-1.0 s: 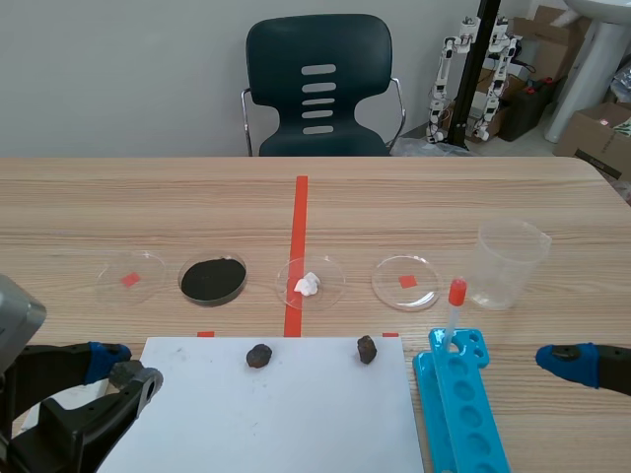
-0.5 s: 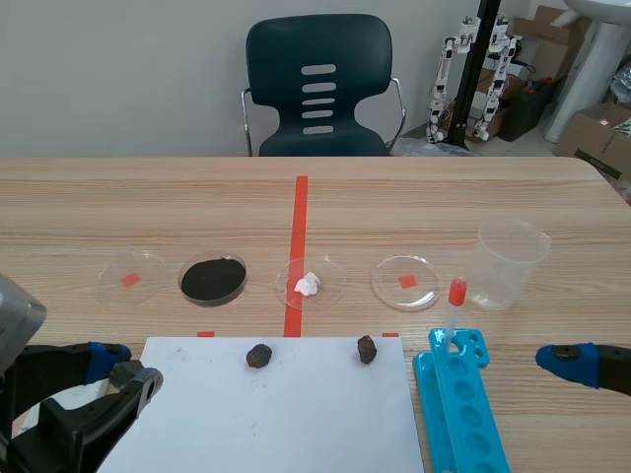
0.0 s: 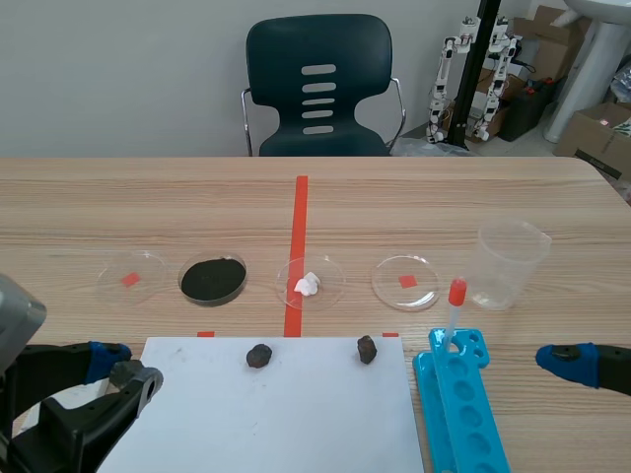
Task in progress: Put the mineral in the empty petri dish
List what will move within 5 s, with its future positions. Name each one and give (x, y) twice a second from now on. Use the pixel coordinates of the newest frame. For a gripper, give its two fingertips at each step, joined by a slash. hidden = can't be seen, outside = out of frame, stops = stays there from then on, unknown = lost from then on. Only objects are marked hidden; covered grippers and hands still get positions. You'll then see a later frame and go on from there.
dark mineral rock: (126, 374) hidden hidden hidden hidden hidden hidden hidden hidden (132, 276) (132, 276)
robot's left gripper: (123, 358)/(141, 370) (122, 271)/(139, 275) (121, 236)/(135, 238) (123, 243)/(137, 243) (117, 249)/(131, 249) (124, 253)/(137, 253) (121, 263)/(134, 263) (120, 262)/(135, 263) (109, 259)/(147, 260) (92, 252)/(160, 255) (93, 245)/(160, 251)

